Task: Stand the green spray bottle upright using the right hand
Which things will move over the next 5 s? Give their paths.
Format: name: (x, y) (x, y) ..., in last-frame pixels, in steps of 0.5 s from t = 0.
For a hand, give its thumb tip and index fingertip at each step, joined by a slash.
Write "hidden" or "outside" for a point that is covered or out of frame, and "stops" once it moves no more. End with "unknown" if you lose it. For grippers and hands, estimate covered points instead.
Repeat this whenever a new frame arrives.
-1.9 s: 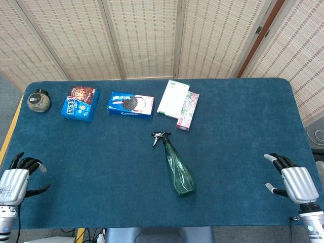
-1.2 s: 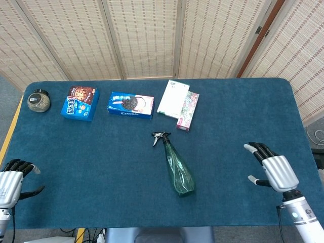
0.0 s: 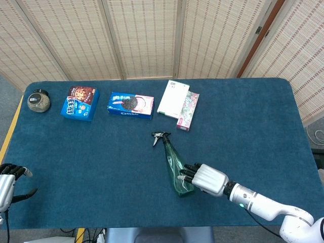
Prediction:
green spray bottle: (177, 168) (177, 168) (180, 167) (184, 163) (191, 160) (197, 156) (202, 154) (200, 162) (201, 161) (202, 160) (202, 159)
right robot hand: (195, 185)/(178, 177) (185, 188)/(168, 182) (184, 190)/(167, 185) (194, 188)/(179, 182) (203, 180)/(191, 176) (215, 172)/(205, 166) (226, 164)/(216, 156) (226, 167)/(213, 154) (219, 173)/(202, 152) (211, 177)/(188, 153) (204, 178)/(180, 156)

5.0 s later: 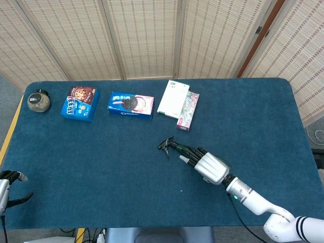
green spray bottle: (202, 159) (205, 154) (208, 152) (208, 152) (208, 152) (208, 152) (208, 152) (208, 152) (209, 151) (211, 151) (214, 153)
left robot hand: (33, 193)/(27, 180) (35, 193)/(29, 181) (36, 193)/(30, 181) (36, 193)/(30, 180) (35, 192)/(29, 180) (32, 192)/(26, 179) (28, 193)/(22, 181) (26, 194)/(20, 182) (27, 195)/(21, 181) (31, 193)/(25, 180) (34, 192)/(28, 179)
right robot hand: (204, 178)/(180, 156) (218, 164)/(197, 144) (229, 155)/(211, 132) (221, 166)/(201, 139) (212, 171)/(193, 144) (200, 170)/(182, 145) (196, 166)/(182, 146) (194, 164)/(183, 148) (194, 163)/(185, 147) (195, 159)/(191, 145) (203, 158)/(202, 143)

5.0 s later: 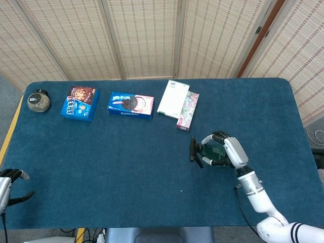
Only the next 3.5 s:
green spray bottle: (214, 153) (223, 156) (229, 159) stops
left robot hand: (34, 192)/(28, 179) (36, 192)/(30, 179) (36, 193)/(31, 180) (36, 193)/(31, 180) (36, 193)/(31, 180) (37, 192)/(32, 179) (41, 190)/(36, 177) (44, 189)/(39, 175)
right robot hand: (203, 158)/(202, 143) (222, 158)/(226, 142) (231, 160)/(235, 146) (233, 162)/(237, 148) (230, 166)/(245, 136) (231, 167)/(249, 133) (238, 170)/(254, 131) (253, 172)/(262, 132)

